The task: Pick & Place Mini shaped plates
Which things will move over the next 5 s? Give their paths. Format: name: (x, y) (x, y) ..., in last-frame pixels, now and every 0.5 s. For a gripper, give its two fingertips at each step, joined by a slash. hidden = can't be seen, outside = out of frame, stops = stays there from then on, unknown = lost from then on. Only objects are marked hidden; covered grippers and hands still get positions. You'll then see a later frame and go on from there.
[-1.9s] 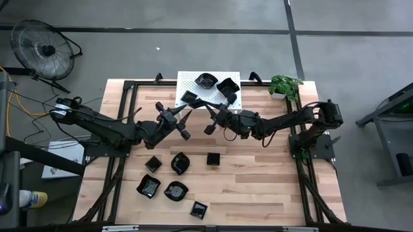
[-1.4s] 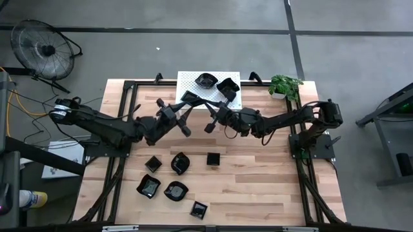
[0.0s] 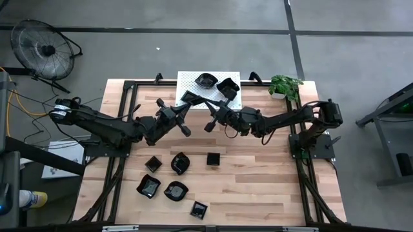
small black square plate: (197, 101) (197, 101) (197, 102) (197, 102) (196, 102) (194, 99) (190, 96) (187, 95) stops
robot's left gripper: (190, 103)/(191, 104) (191, 104)/(191, 104) (189, 102)/(192, 105) (190, 103)/(190, 103) (190, 103)/(190, 103) (188, 102)/(188, 102) (181, 93)/(181, 93) (178, 90)/(178, 90) (180, 92)/(180, 92) (180, 91)/(180, 91) (174, 90)/(174, 90)
robot's right gripper: (203, 98)/(203, 98) (203, 99)/(203, 99) (202, 100)/(202, 99) (202, 100)/(202, 99) (201, 101)/(202, 100) (204, 100)/(208, 94) (214, 104)/(219, 98) (221, 126)/(224, 120) (228, 131)/(231, 125) (233, 141)/(237, 135) (234, 144)/(237, 138)

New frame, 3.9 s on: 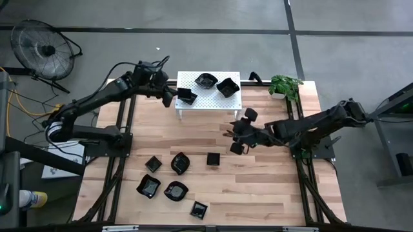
robot's left gripper: (178, 92)/(178, 92) (180, 93)/(180, 93) (174, 90)/(174, 90) (180, 91)/(180, 91) (181, 92)/(181, 92) (183, 90)/(183, 90) (183, 91)/(183, 91) (183, 91)/(183, 91) (183, 91)/(183, 92) (182, 90)/(184, 92) (178, 75)/(178, 79)
robot's right gripper: (227, 130)/(229, 124) (233, 139)/(237, 133) (234, 144)/(237, 138) (234, 144)/(237, 138) (234, 144)/(237, 138) (234, 145)/(237, 139) (233, 145)/(237, 139) (234, 145)/(237, 139) (234, 145)/(237, 139) (234, 146)/(236, 141) (229, 151)/(230, 144)

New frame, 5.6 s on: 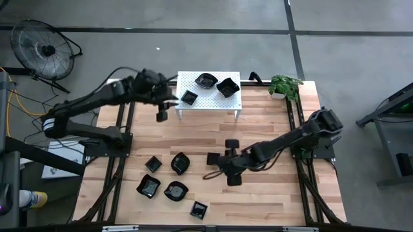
small black square plate: (214, 159) (214, 159) (214, 159) (214, 159) (214, 159) (213, 159) (211, 158) (206, 150) (200, 134) (193, 117) (192, 107)
robot's left gripper: (178, 98)/(178, 102) (170, 113)/(171, 118) (169, 118)/(169, 122) (169, 118)/(169, 122) (169, 118)/(169, 122) (169, 118)/(169, 122) (169, 119)/(169, 124) (169, 125)/(169, 130) (168, 123)/(168, 127) (159, 116)/(160, 121) (158, 114)/(159, 119)
robot's right gripper: (222, 166)/(222, 159) (217, 174)/(216, 167) (214, 170)/(214, 163) (215, 168)/(214, 162) (214, 167)/(214, 163) (215, 165)/(215, 164) (214, 164)/(214, 164) (210, 154)/(210, 154) (202, 137)/(202, 137) (196, 120)/(196, 120) (189, 105)/(189, 105)

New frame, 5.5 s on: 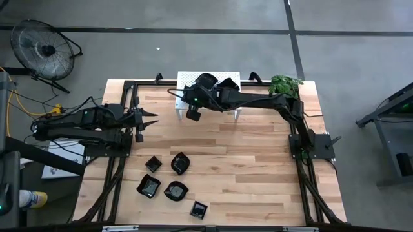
robot's right gripper: (190, 96)/(190, 96) (190, 96)/(190, 96) (190, 97)/(190, 96) (190, 98)/(190, 97) (198, 100)/(198, 99) (204, 103)/(202, 99) (203, 97)/(201, 92) (201, 97)/(199, 92) stops

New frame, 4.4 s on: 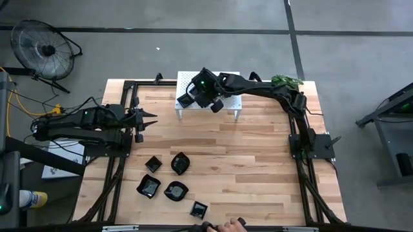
small black square plate: (196, 93) (196, 93) (196, 93) (199, 94) (201, 95) (203, 100) (203, 107) (196, 104) (189, 97) (189, 113) (192, 138)
robot's left gripper: (157, 116)/(158, 120) (157, 116)/(157, 120) (157, 116)/(157, 120) (157, 116)/(157, 120) (157, 116)/(157, 120) (157, 116)/(157, 120) (157, 116)/(157, 120) (157, 116)/(157, 120) (156, 113)/(157, 117) (167, 114)/(166, 119) (178, 133)/(177, 137)
robot's right gripper: (201, 98)/(198, 94) (201, 96)/(199, 94) (200, 95)/(200, 95) (201, 98)/(201, 98) (205, 100)/(205, 100) (207, 107)/(207, 107) (208, 110)/(208, 110) (197, 108)/(197, 108) (190, 99)/(190, 99) (191, 117)/(191, 117) (197, 142)/(197, 142)

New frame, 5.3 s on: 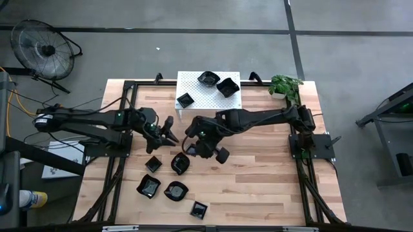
small black square plate: (193, 150) (189, 155) (187, 155) (186, 156) (186, 157) (185, 156) (185, 157) (185, 153) (186, 146) (192, 128) (188, 124)
robot's left gripper: (179, 142)/(176, 145) (180, 149)/(178, 152) (182, 152)/(179, 154) (182, 151)/(180, 154) (181, 153)/(178, 156) (180, 156)/(177, 158) (178, 158)/(178, 158) (177, 158)/(177, 158) (182, 149)/(182, 149) (188, 132)/(188, 132) (184, 127)/(184, 127)
robot's right gripper: (197, 154)/(197, 154) (194, 159)/(194, 159) (191, 160)/(191, 160) (193, 162)/(193, 162) (190, 160)/(190, 160) (188, 160)/(188, 160) (188, 160)/(188, 160) (188, 159)/(186, 157) (194, 144)/(190, 137) (213, 127)/(212, 120) (215, 143)/(213, 136)

